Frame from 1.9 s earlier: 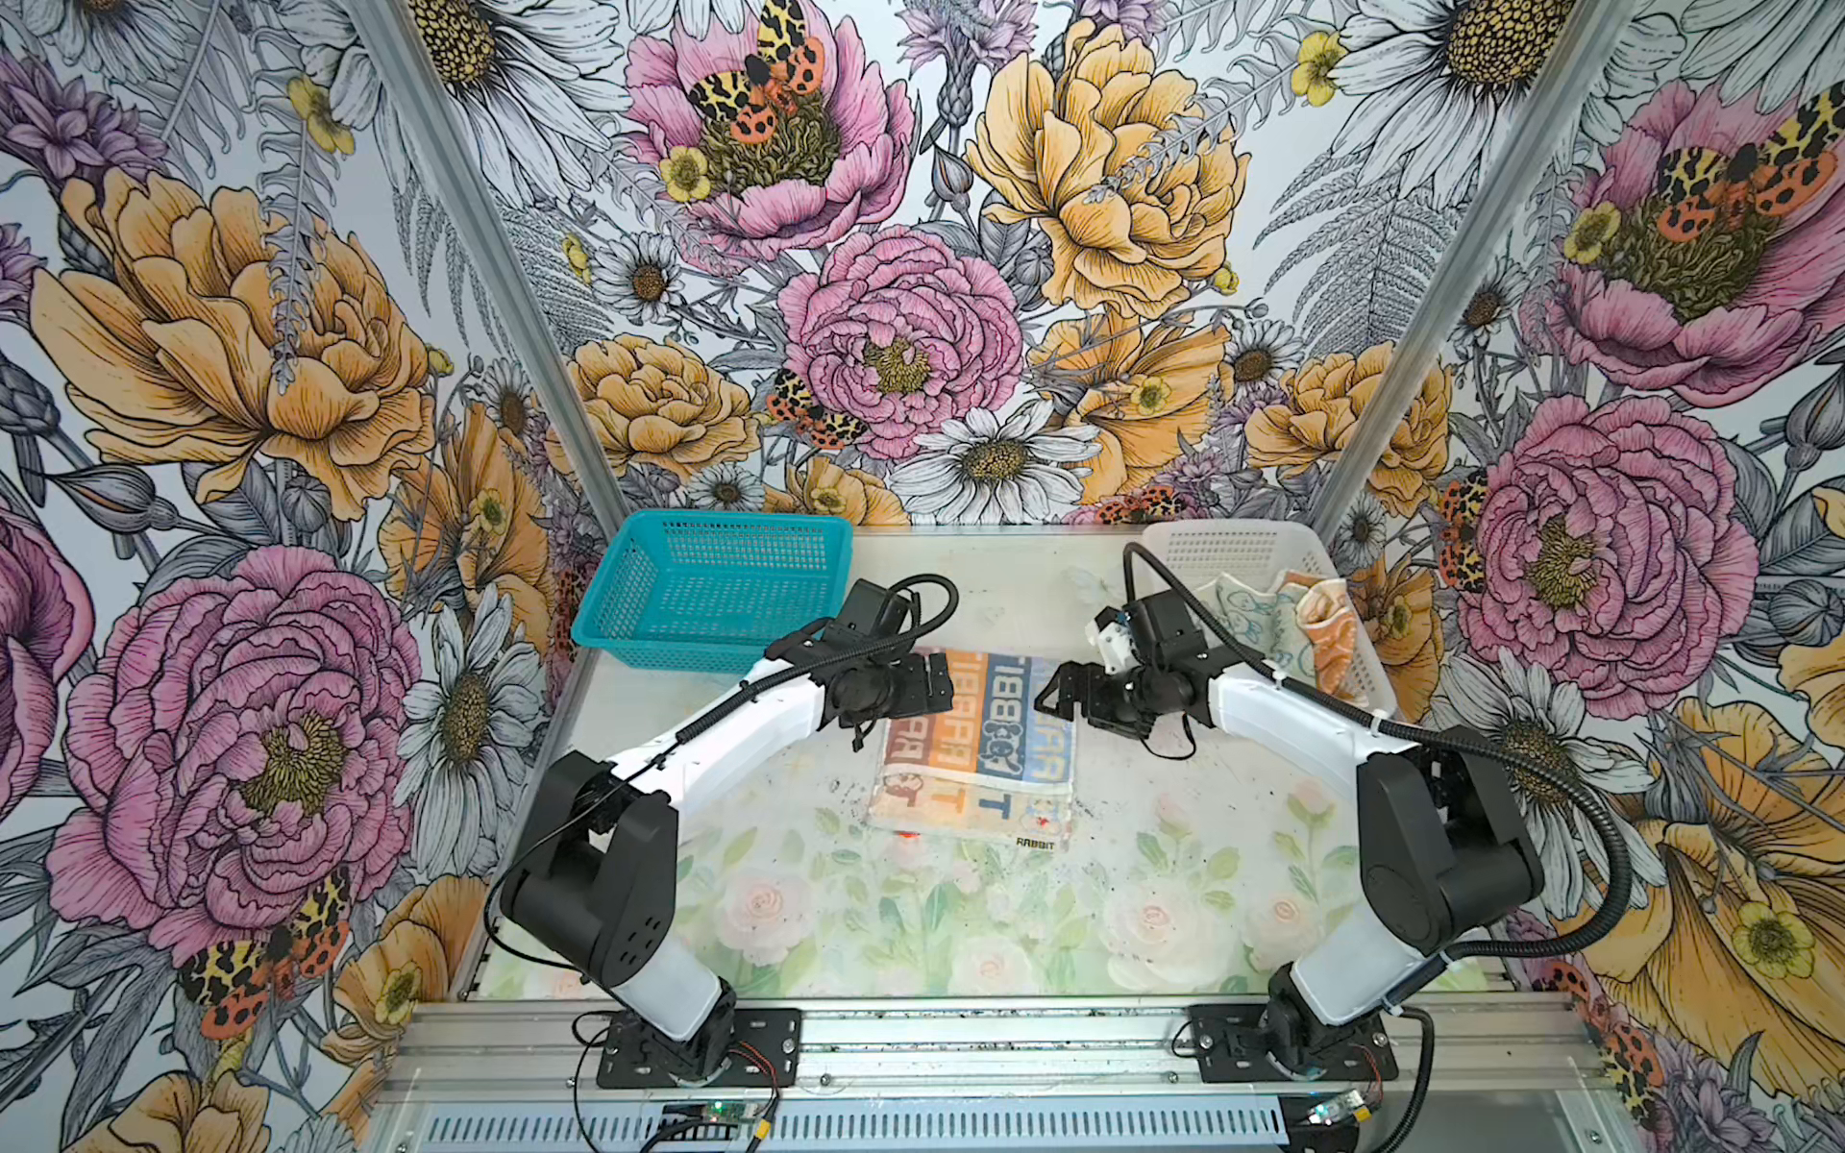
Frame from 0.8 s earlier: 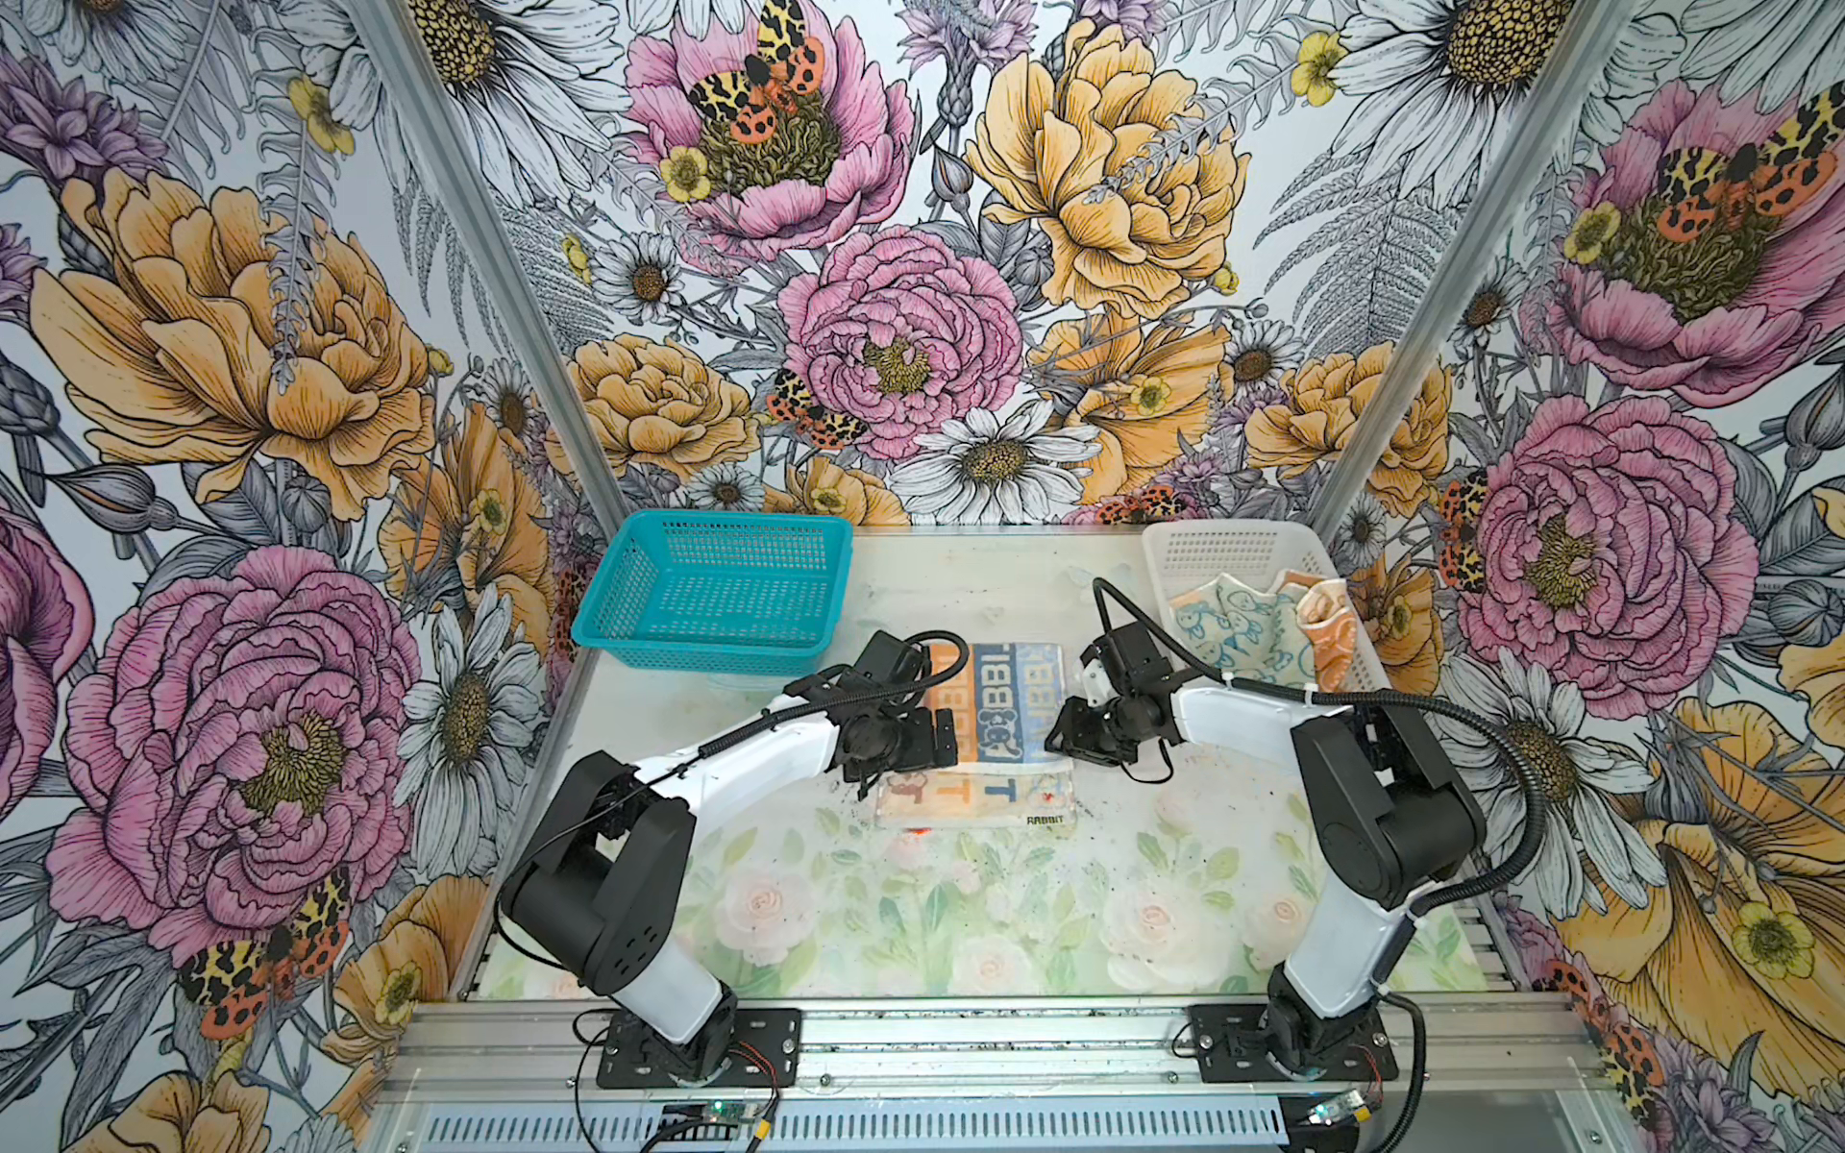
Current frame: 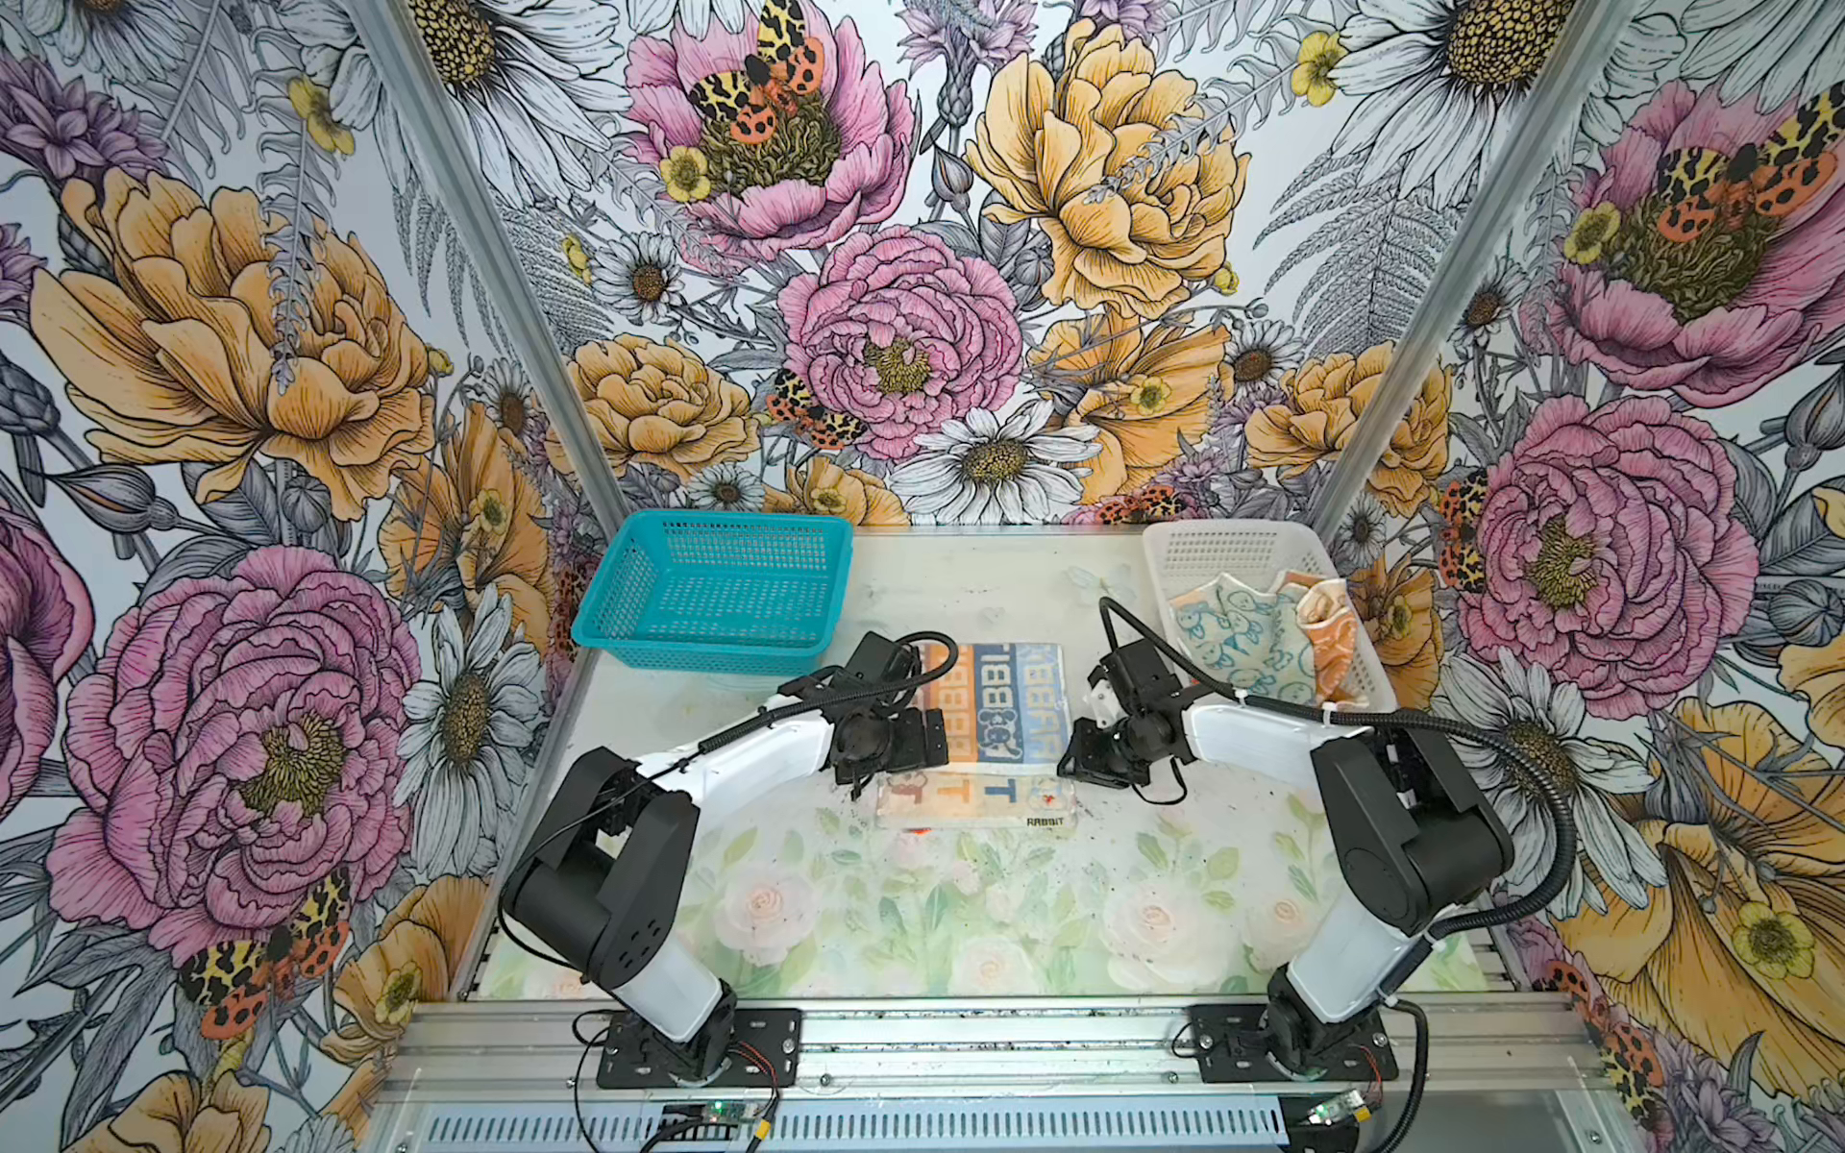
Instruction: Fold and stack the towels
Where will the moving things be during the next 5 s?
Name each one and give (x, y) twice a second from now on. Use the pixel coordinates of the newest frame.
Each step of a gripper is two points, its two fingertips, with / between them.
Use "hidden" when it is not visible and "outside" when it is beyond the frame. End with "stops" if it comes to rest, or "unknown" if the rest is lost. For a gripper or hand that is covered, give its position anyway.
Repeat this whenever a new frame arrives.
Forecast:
left gripper: (946, 764)/(940, 715) (925, 772)/(922, 739) (907, 778)/(907, 760) (901, 778)/(901, 765) (899, 778)/(899, 767) (899, 774)/(899, 763) (896, 764)/(896, 753) (894, 754)/(894, 743) (891, 805)/(891, 794) (889, 784)/(889, 773) (886, 778)/(886, 766)

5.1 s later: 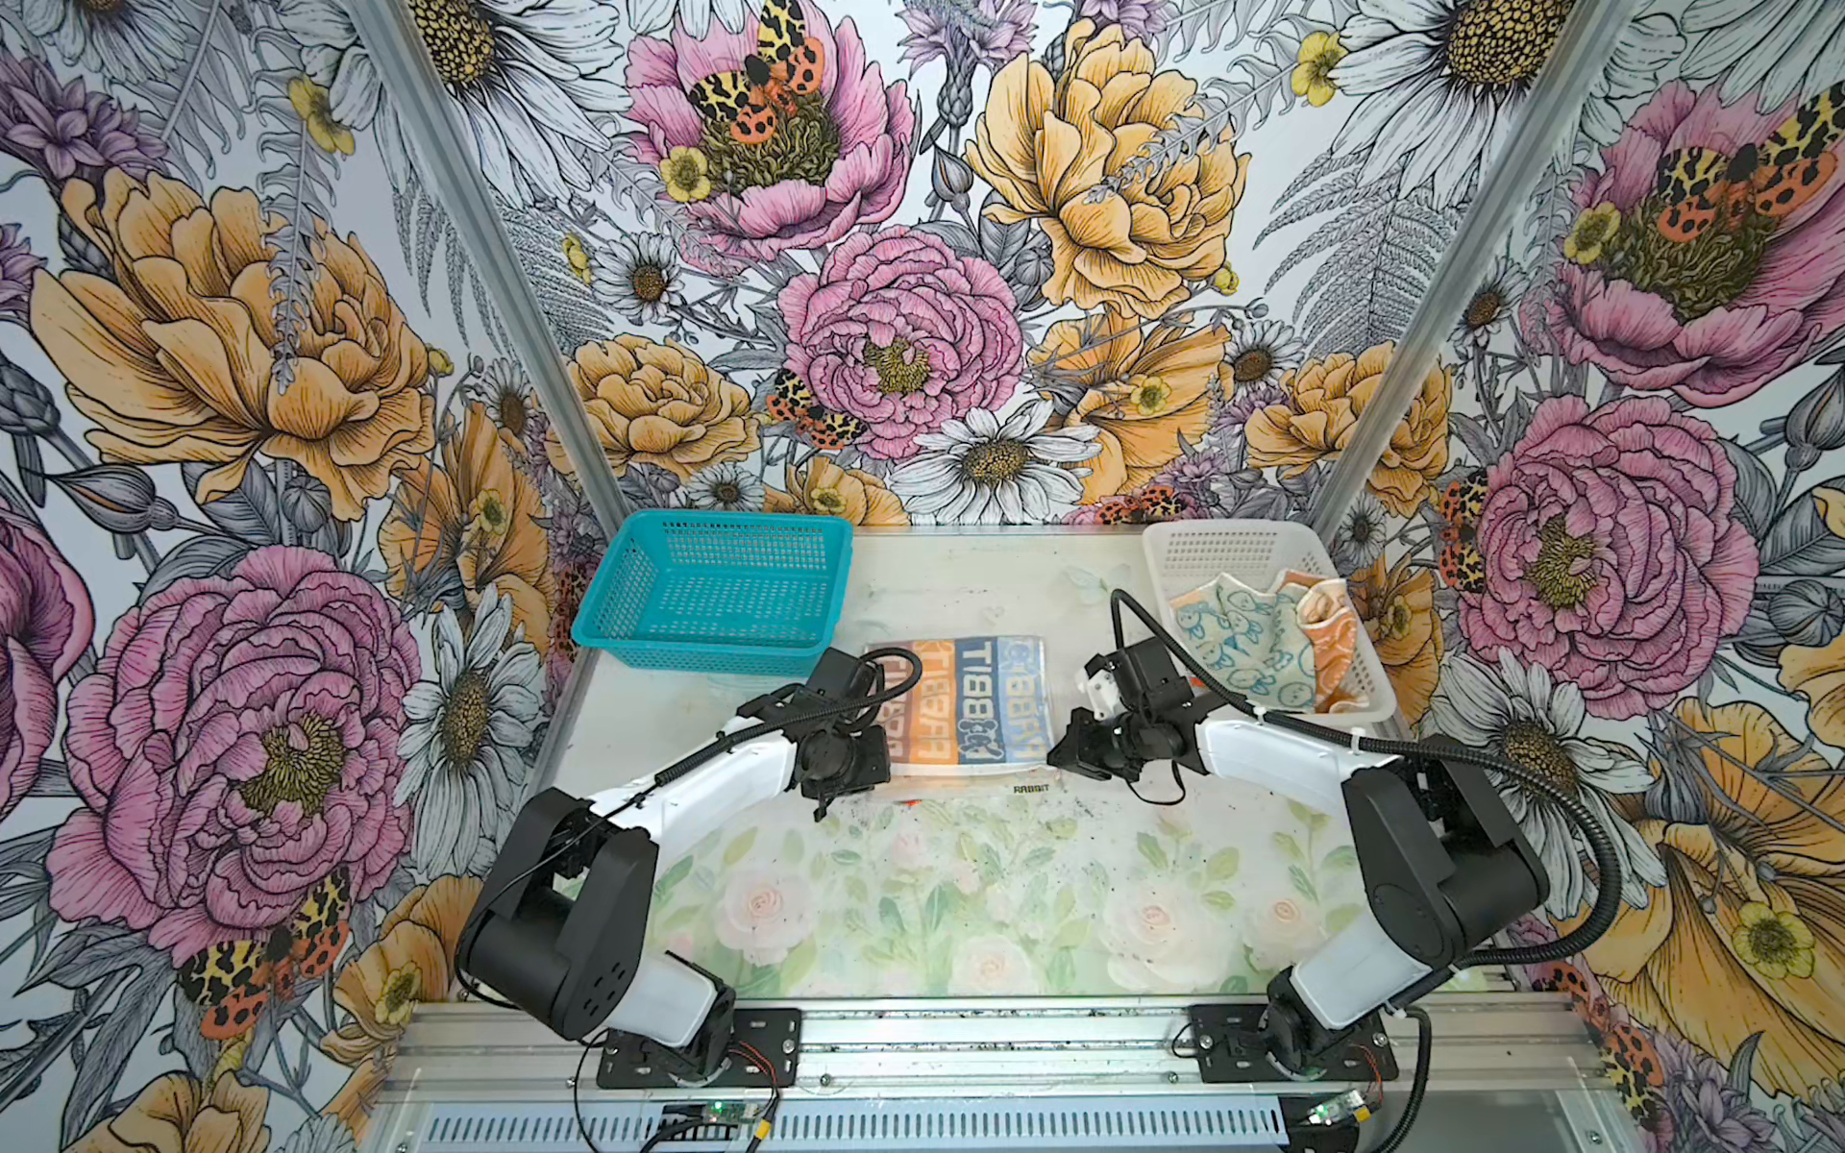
left gripper: (885, 778)/(885, 767) (890, 800)/(890, 788) (920, 778)/(912, 732) (930, 764)/(921, 717) (938, 777)/(929, 731) (942, 666)/(927, 620) (950, 651)/(937, 609) (951, 659)/(944, 616) (956, 632)/(946, 587) (959, 649)/(955, 602) (978, 705)/(978, 659)
right gripper: (1046, 758)/(1055, 764) (1051, 777)/(1060, 783) (1034, 757)/(1061, 774) (996, 743)/(1028, 761) (991, 745)/(1025, 763) (985, 657)/(1017, 676) (972, 634)/(1001, 652) (994, 616)/(1023, 633) (1014, 623)/(1036, 638) (1018, 642)/(1038, 654) (1029, 648)/(1042, 657)

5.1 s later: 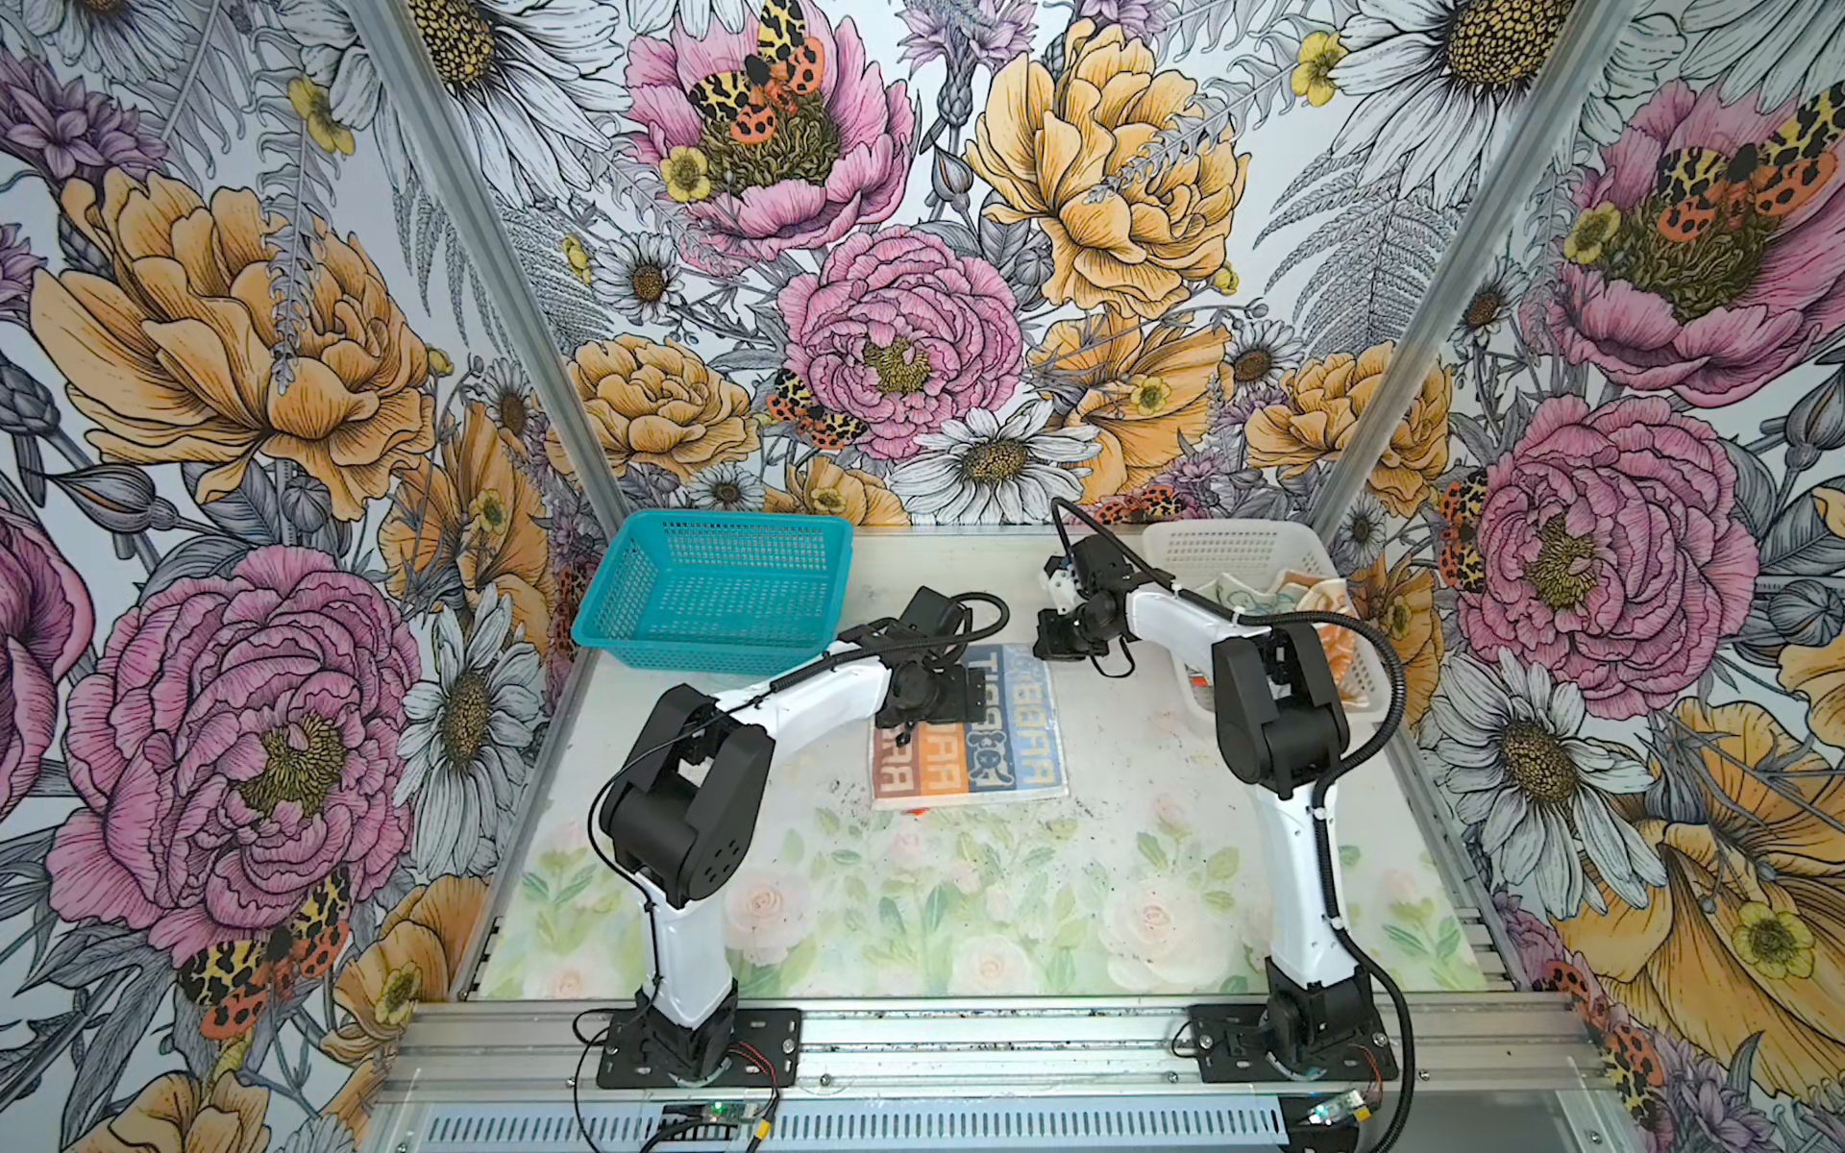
left gripper: (983, 718)/(983, 672) (1012, 773)/(1012, 724) (1020, 737)/(1019, 688) (972, 642)/(967, 594) (951, 673)/(951, 636) (928, 663)/(928, 647) (925, 662)/(925, 651) (923, 661)/(923, 649) (916, 650)/(916, 638) (912, 686)/(912, 674) (913, 739)/(913, 727)
right gripper: (1032, 649)/(1044, 657) (1038, 651)/(1046, 657) (1054, 646)/(1062, 651) (1058, 646)/(1067, 651) (1058, 646)/(1067, 651) (1058, 646)/(1067, 651) (1057, 646)/(1066, 651) (1056, 646)/(1064, 651) (1057, 635)/(1066, 641) (1066, 671)/(1075, 677) (1076, 718)/(1085, 723)

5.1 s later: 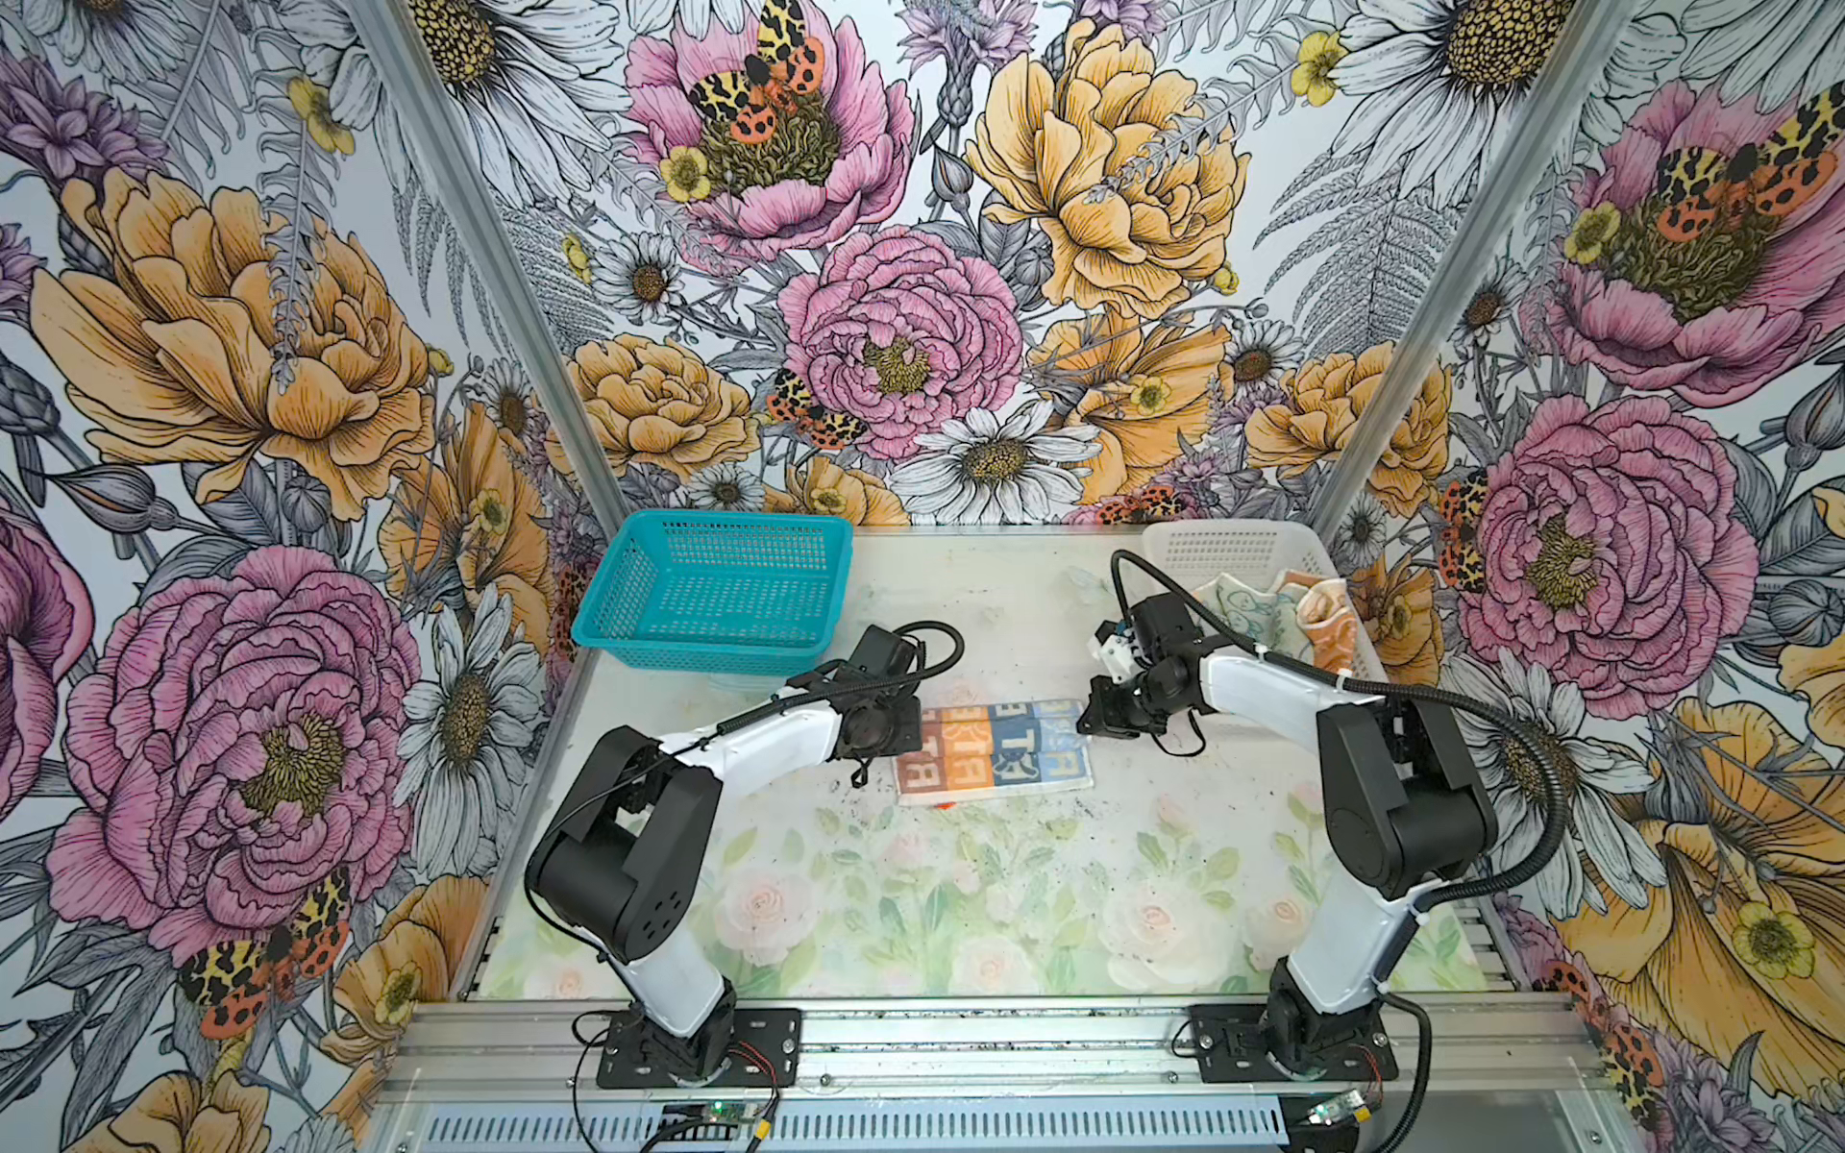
striped lettered towel: (992, 749) (992, 752) (992, 752) (992, 752) (992, 752) (992, 752) (992, 752) (992, 749) (957, 718) (887, 633) (823, 581)
left gripper: (914, 749)/(914, 738) (914, 766)/(914, 755) (944, 747)/(939, 705) (966, 751)/(958, 700) (960, 774)/(952, 724) (941, 761)/(937, 711) (937, 775)/(937, 729) (937, 767)/(940, 752) (914, 712)/(920, 700) (856, 632)/(866, 624) (785, 586)/(796, 580)
right gripper: (1078, 726)/(1087, 732) (1076, 736)/(1084, 742) (1061, 719)/(1084, 734) (1029, 722)/(1060, 738) (1025, 738)/(1057, 754) (1040, 731)/(1070, 748) (1038, 741)/(1064, 758) (1032, 738)/(1058, 755) (1023, 715)/(1049, 732) (1005, 678)/(1033, 695) (963, 627)/(993, 649)

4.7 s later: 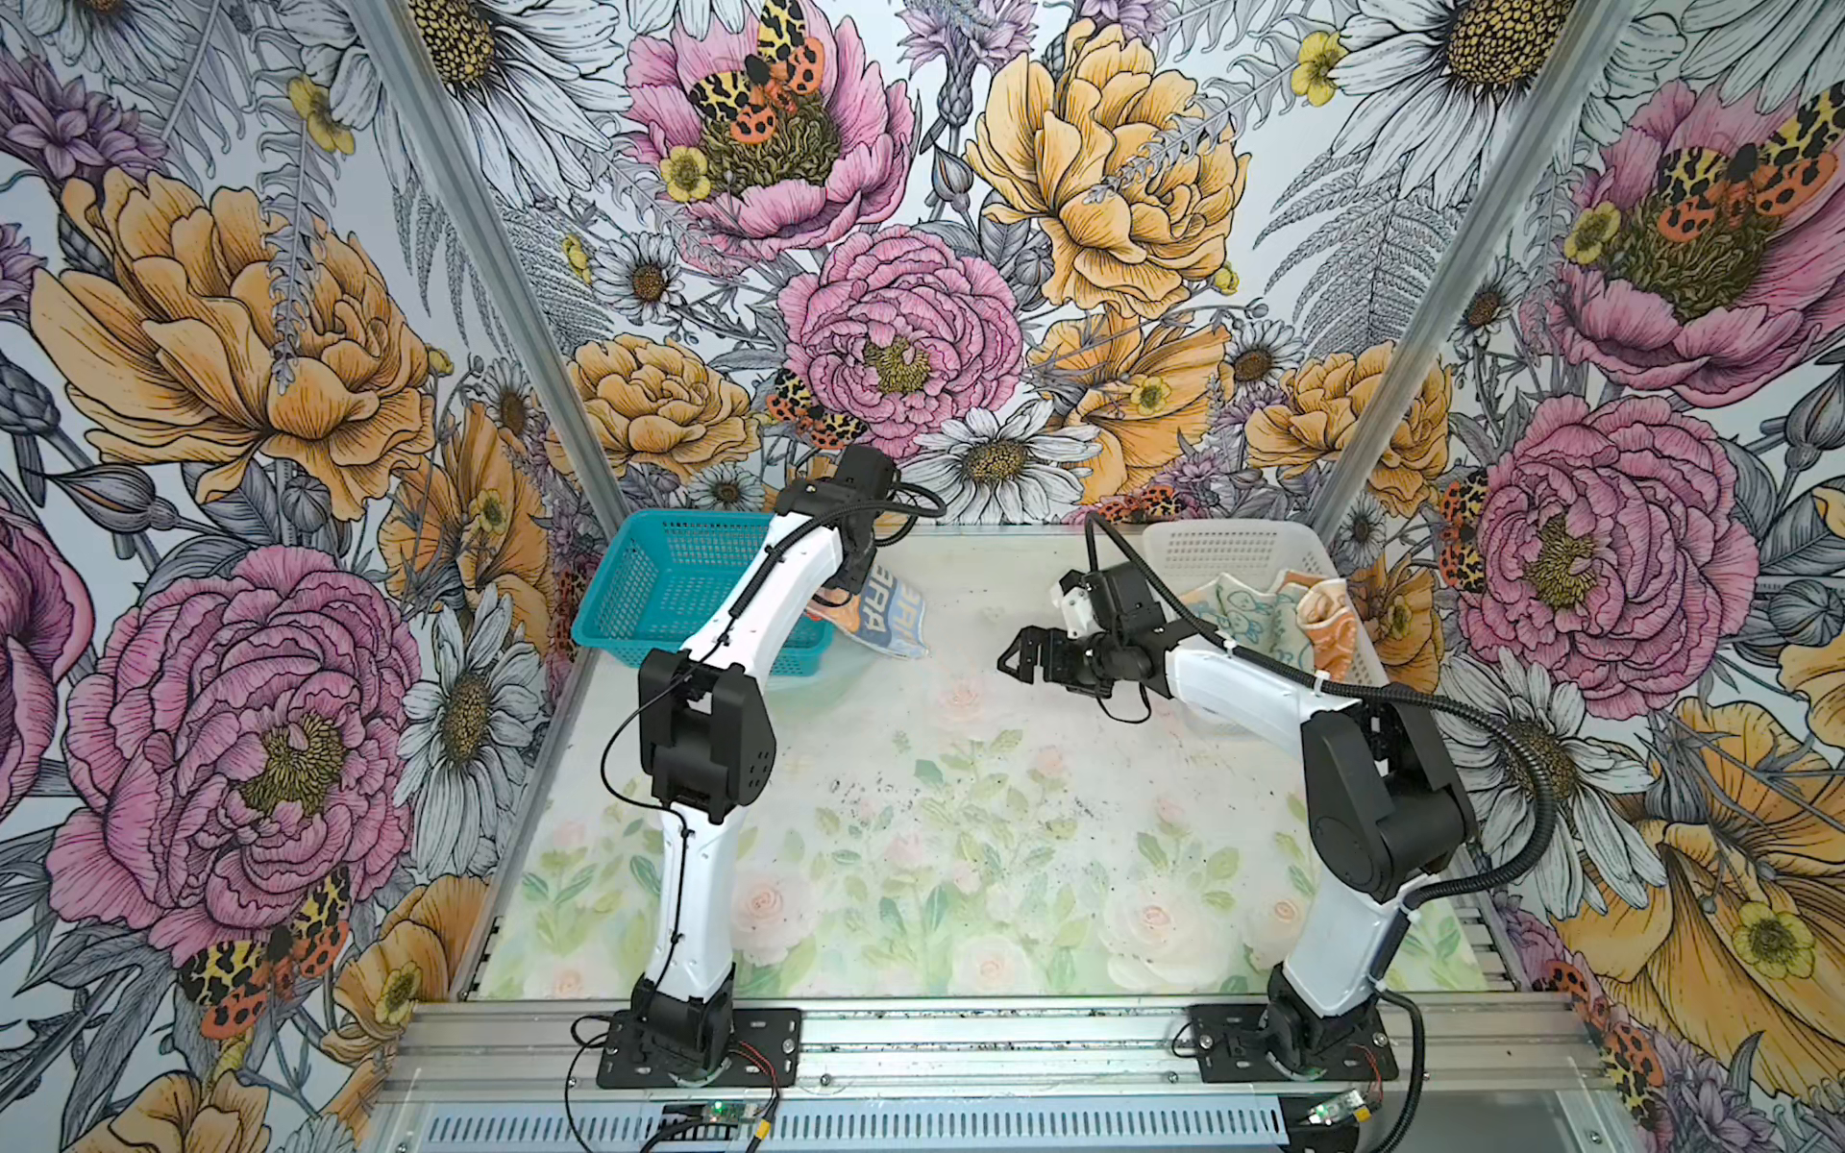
striped lettered towel: (859, 600) (799, 568) (770, 594) (747, 611) stops
blue and cream patterned towel: (1248, 640) (1248, 640) (1248, 640) (1248, 640) (1248, 640) (1248, 640) (1248, 640) (1246, 642) (1236, 647) (1112, 659) (960, 672)
left gripper: (833, 600)/(845, 594) (752, 576)/(764, 571) (747, 611)/(758, 605) (721, 617)/(732, 611) (721, 611)/(740, 601) (771, 575)/(800, 555) (942, 608)/(972, 585) (1052, 647)/(1080, 627) (1056, 675)/(1087, 657) (986, 680)/(1010, 655) (902, 680)/(917, 646)
right gripper: (997, 663)/(1026, 680) (940, 602)/(972, 628) (908, 605)/(943, 631) (911, 617)/(946, 640) (931, 613)/(963, 636) (1070, 569)/(1091, 596) (1197, 604)/(1214, 624) (1226, 654)/(1243, 666) (1228, 605)/(1238, 615) (1140, 597)/(1148, 607) (1029, 605)/(1038, 617)

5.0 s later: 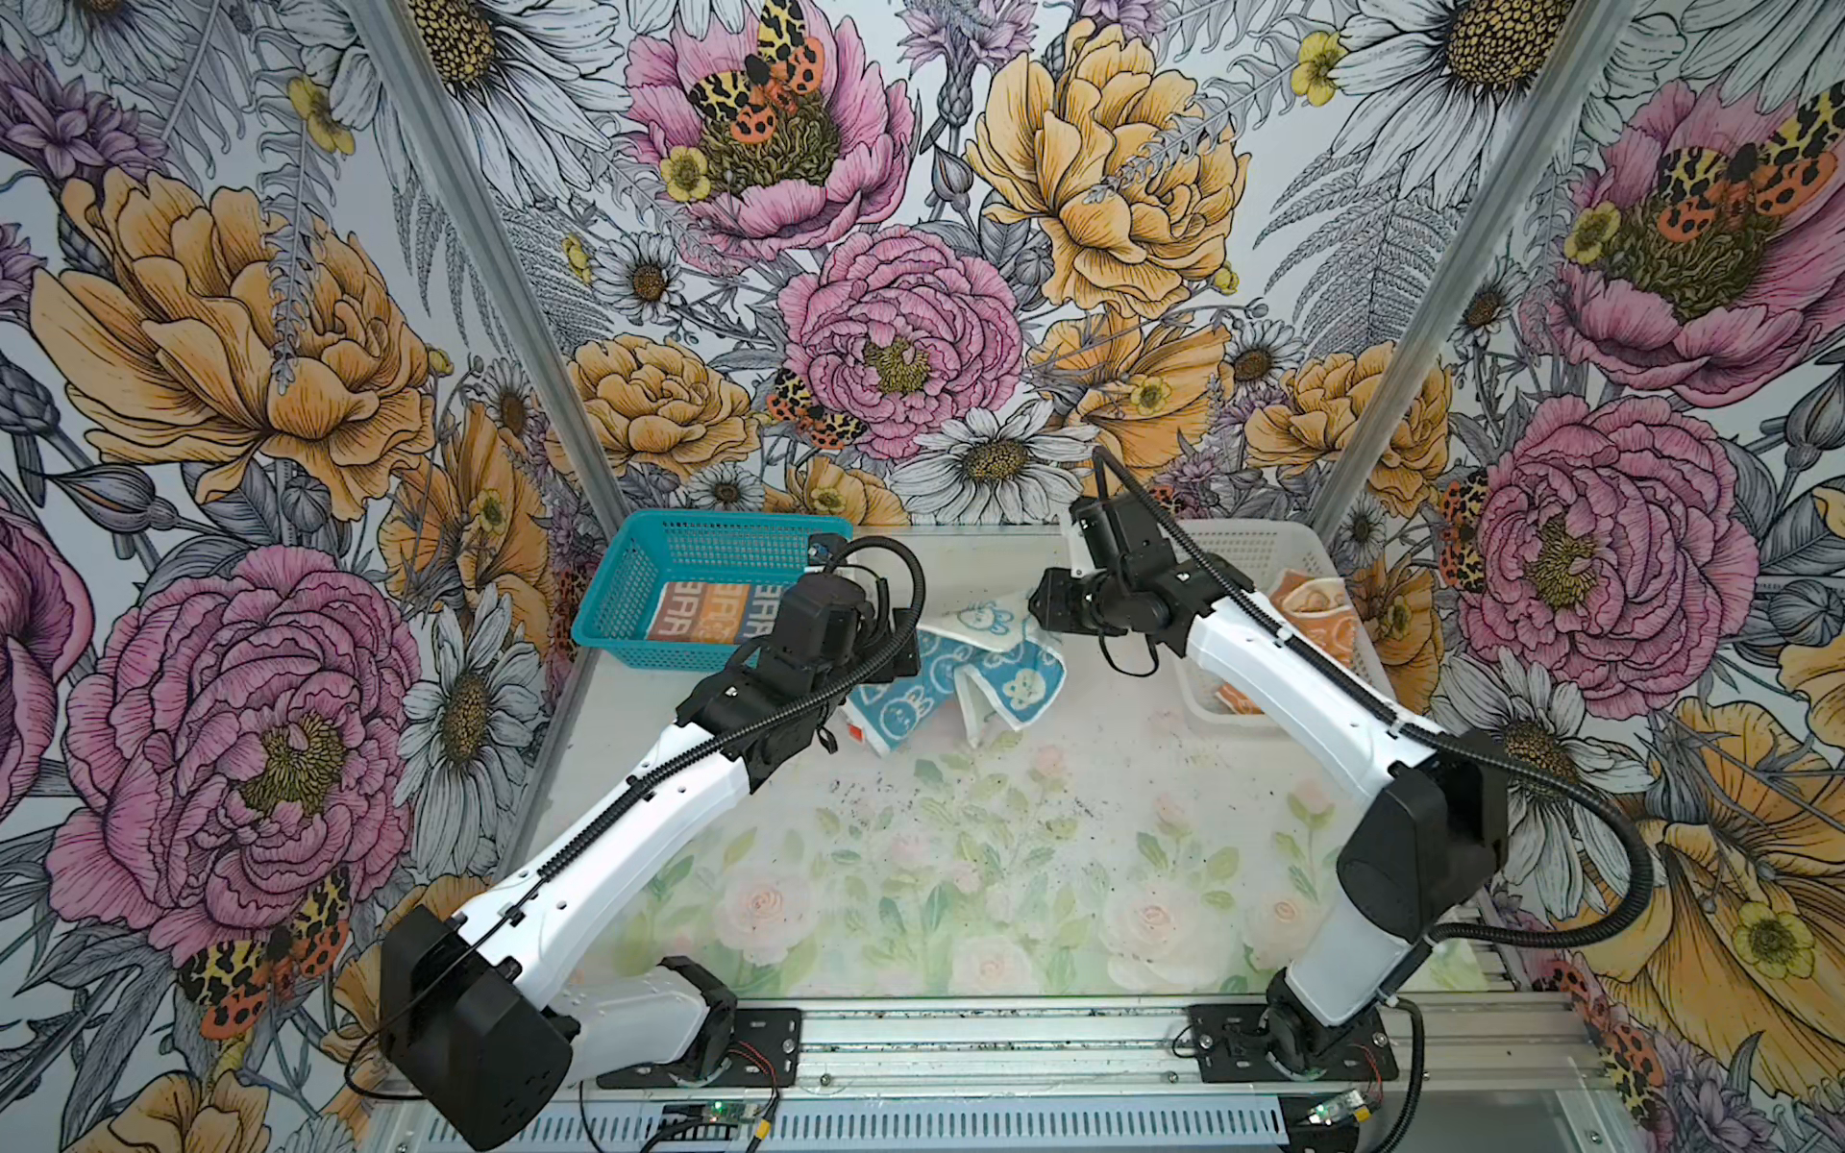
blue and cream patterned towel: (960, 672) (969, 682) (978, 692) (986, 697) (992, 695) (995, 695) (1007, 689) (1039, 683) (1059, 684) stops
left gripper: (902, 680)/(917, 646) (917, 698)/(923, 658) (931, 716)/(930, 670) (915, 721)/(902, 677) (851, 707)/(822, 675) (820, 699)/(779, 675) (845, 704)/(805, 678) (910, 716)/(878, 684) (962, 726)/(934, 690) (985, 729)/(956, 692) (966, 718)/(938, 683)
right gripper: (1029, 605)/(1038, 617) (1027, 641)/(1039, 655) (1025, 676)/(1040, 692) (991, 707)/(1008, 727) (911, 730)/(926, 758) (877, 754)/(890, 777) (900, 773)/(910, 785) (981, 764)/(990, 773) (1036, 761)/(1045, 770) (1043, 771)/(1052, 779) (1016, 780)/(1025, 788)

